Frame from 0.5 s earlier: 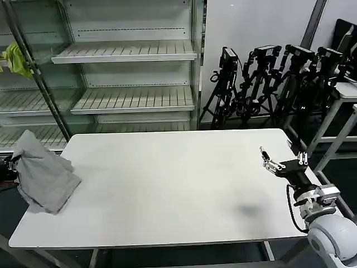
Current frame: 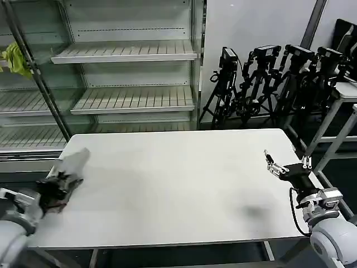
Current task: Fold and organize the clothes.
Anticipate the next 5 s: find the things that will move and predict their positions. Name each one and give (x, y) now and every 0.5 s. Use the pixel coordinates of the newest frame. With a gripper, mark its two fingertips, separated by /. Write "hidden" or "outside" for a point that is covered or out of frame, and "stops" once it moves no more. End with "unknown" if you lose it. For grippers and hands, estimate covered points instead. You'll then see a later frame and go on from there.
folded gray shirt: (65, 180) (91, 183) (118, 186) (140, 189) (145, 193) (145, 193) (145, 193) (145, 193) (147, 194) (148, 195) (159, 196)
robot's left gripper: (68, 169)/(69, 169) (109, 179)/(110, 180) (139, 184)/(140, 185) (152, 178)/(170, 187) (155, 167)/(174, 177) (113, 155)/(134, 162) (86, 162)/(109, 167) (76, 167)/(99, 172) (72, 170)/(96, 174) (71, 172)/(95, 176) (77, 172)/(101, 176)
robot's right gripper: (269, 150)/(292, 145) (266, 153)/(289, 148) (261, 159)/(283, 154) (257, 163)/(278, 157) (253, 163)/(274, 157) (208, 172)/(227, 165) (176, 199)/(195, 191) (167, 209)/(186, 203) (171, 206)/(173, 206) (172, 205)/(172, 205) (188, 202)/(188, 202)

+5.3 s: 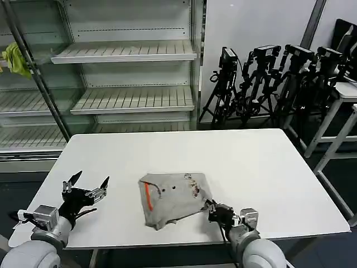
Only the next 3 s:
folded gray shirt: (173, 197) (180, 198) stops
robot's left gripper: (83, 171)/(106, 174) (87, 170)/(110, 175) (88, 164)/(111, 169) (80, 132)/(105, 138) (70, 114)/(97, 121) (66, 111)/(94, 118) (66, 112)/(94, 118)
robot's right gripper: (206, 198)/(206, 198) (206, 196)/(225, 192) (220, 190)/(240, 185) (257, 137)/(284, 131) (302, 114)/(338, 109) (314, 114)/(352, 109) (311, 115)/(347, 109)

